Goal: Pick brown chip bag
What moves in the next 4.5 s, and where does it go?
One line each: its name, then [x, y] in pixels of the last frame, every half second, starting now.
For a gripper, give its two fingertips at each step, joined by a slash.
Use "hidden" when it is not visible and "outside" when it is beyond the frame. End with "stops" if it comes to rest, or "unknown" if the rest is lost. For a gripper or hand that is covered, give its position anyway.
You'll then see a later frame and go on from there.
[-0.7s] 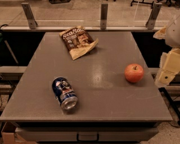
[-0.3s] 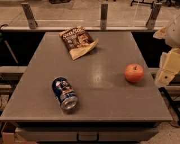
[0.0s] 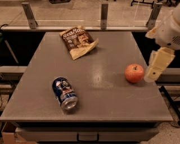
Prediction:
robot gripper: [148, 80]/[146, 35] [120, 65]/[124, 29] [110, 59]/[115, 26] [103, 56]/[111, 26] [89, 50]/[102, 28] [80, 48]/[95, 32] [77, 47]/[92, 36] [77, 45]/[89, 39] [79, 41]/[84, 41] [78, 38]/[81, 40]

